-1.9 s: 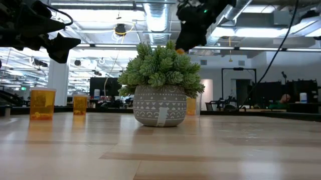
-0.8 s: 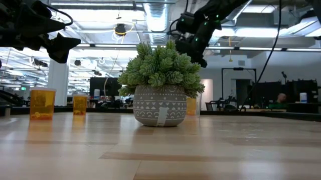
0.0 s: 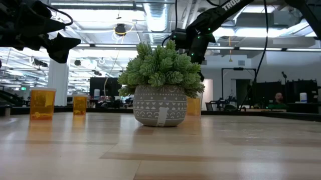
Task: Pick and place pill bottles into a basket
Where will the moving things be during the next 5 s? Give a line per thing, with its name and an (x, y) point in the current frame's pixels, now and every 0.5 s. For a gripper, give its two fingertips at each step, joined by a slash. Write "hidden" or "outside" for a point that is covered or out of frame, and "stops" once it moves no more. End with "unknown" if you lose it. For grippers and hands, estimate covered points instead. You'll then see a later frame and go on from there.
robot's right gripper: (180, 93)/(184, 95) (181, 93)/(185, 95) (172, 62)/(175, 66) (180, 4)/(179, 14) outside outside outside/(247, 10) outside/(256, 12) outside/(258, 11) outside/(265, 16) (289, 0)/(273, 15)

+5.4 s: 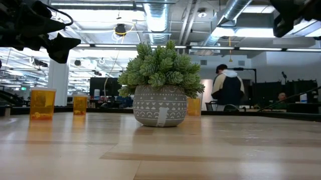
robot's right gripper: outside outside outside (296, 9)/(281, 19) (302, 29)/(288, 38) (299, 48)/(288, 55) (299, 48)/(288, 56) outside/(285, 5) outside (309, 12)/(294, 22) (306, 15)/(291, 24)

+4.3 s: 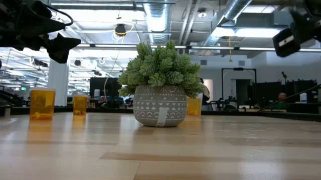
robot's left gripper: (79, 41)/(65, 26) (79, 41)/(65, 26) (79, 41)/(65, 26) (79, 41)/(65, 26) (79, 41)/(65, 26) (77, 41)/(64, 20) (83, 45)/(74, 30) (77, 67)/(82, 65) (77, 79)/(87, 80) (78, 87)/(90, 86) (78, 90)/(91, 88)
robot's right gripper: (310, 1)/(294, 11) (306, 14)/(291, 24) stops

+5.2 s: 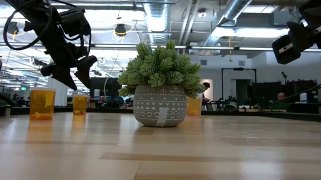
small orange pill bottle: (80, 105) (80, 105) (80, 105) (81, 105) (88, 97) (101, 85) (113, 73) hidden hidden hidden hidden
robot's left gripper: (77, 89)/(90, 88) (79, 90)/(92, 88) (73, 90)/(85, 90) (74, 98)/(85, 101) (78, 101)/(88, 103) (81, 101)/(89, 102) (105, 87)/(112, 85) (135, 63)/(140, 59) (153, 72)/(158, 69) (152, 86)/(158, 85) (151, 88)/(157, 87)

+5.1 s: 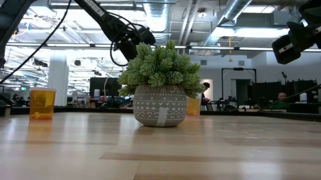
robot's left gripper: (153, 91)/(159, 90) (152, 96)/(158, 95) (152, 95)/(158, 95) (152, 94)/(160, 94) (154, 67)/(162, 65) (133, 62)/(140, 61) (113, 55)/(121, 52) (109, 63)/(115, 58) (103, 74)/(106, 69) (88, 62)/(88, 55) (73, 60)/(72, 47)

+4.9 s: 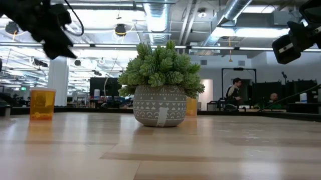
large orange pill bottle: (42, 103) (42, 103) (42, 103) (43, 103) (45, 103) (47, 102) (36, 108) (33, 110) stops
robot's left gripper: (77, 57)/(74, 46) (58, 72)/(61, 62) (48, 80)/(46, 72) (40, 80)/(32, 71) (44, 87)/(36, 81) (53, 92)/(48, 89) (48, 95)/(43, 91) (48, 92)/(55, 84) (32, 96)/(56, 87) (30, 82)/(56, 75) (12, 89)/(49, 83)

